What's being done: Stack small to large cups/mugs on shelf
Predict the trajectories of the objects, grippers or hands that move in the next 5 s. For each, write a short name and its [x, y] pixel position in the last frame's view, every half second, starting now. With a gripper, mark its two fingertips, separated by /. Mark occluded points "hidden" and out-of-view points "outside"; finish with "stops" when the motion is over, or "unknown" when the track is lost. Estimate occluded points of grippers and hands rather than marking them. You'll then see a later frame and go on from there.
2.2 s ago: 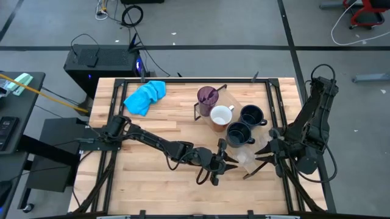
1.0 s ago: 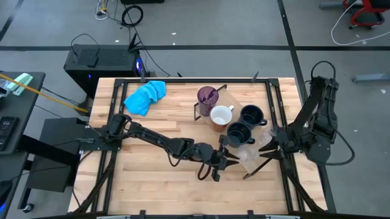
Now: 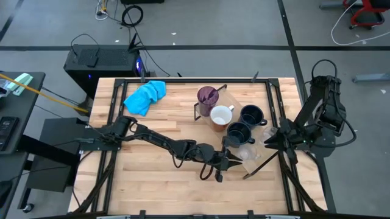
robot's left gripper: [242, 161]/[242, 164] [235, 156]/[235, 159] [237, 152]/[237, 154] [240, 152]/[240, 155] [242, 156]/[242, 159] [240, 152]/[240, 154] [239, 158]/[239, 159] [229, 176]/[229, 177] [225, 182]/[225, 182] stops
robot's right gripper: [265, 147]/[265, 143] [265, 147]/[265, 144] [264, 150]/[264, 146] [265, 148]/[265, 146] [265, 148]/[265, 146] [264, 141]/[265, 139] [264, 131]/[265, 129] [266, 131]/[266, 131] [269, 137]/[269, 132] stops

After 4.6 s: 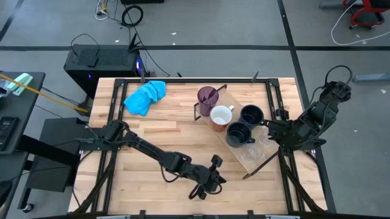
robot's left gripper: [226, 181]/[225, 182] [226, 180]/[225, 181] [226, 180]/[225, 181] [225, 180]/[225, 181] [226, 180]/[226, 181] [227, 176]/[226, 177] [220, 184]/[220, 184] [214, 186]/[214, 187] [207, 183]/[206, 184] [198, 173]/[198, 174] [189, 161]/[188, 162]
robot's right gripper: [269, 139]/[268, 136] [270, 137]/[270, 134] [270, 137]/[270, 134] [270, 137]/[269, 134] [267, 140]/[267, 137] [265, 144]/[264, 140] [262, 145]/[261, 142] [257, 136]/[256, 132] [264, 132]/[263, 128] [266, 124]/[265, 121] [264, 123]/[263, 119]

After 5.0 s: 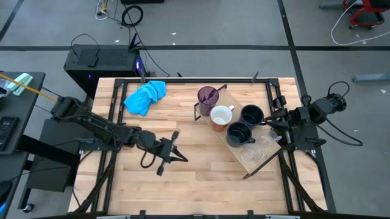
robot's left gripper: [189, 161]/[188, 162] [182, 157]/[182, 158] [179, 160]/[179, 161] [177, 161]/[176, 163] stops
robot's right gripper: [264, 123]/[263, 119] [264, 125]/[263, 122] [262, 131]/[260, 128] [267, 133]/[265, 130] [262, 107]/[262, 105] [263, 95]/[265, 93] [267, 91]/[269, 90] [272, 88]/[275, 87] [275, 88]/[277, 88] [276, 90]/[278, 90] [275, 92]/[277, 92]

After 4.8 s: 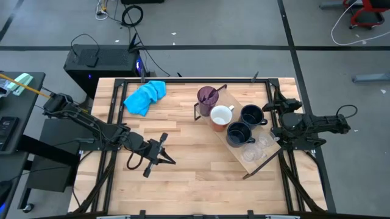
robot's left gripper: [176, 164]/[175, 164] [176, 163]/[176, 164] [176, 162]/[176, 162] [167, 157]/[167, 158] [159, 138]/[159, 138] [158, 129]/[158, 129] [151, 131]/[151, 131] stops

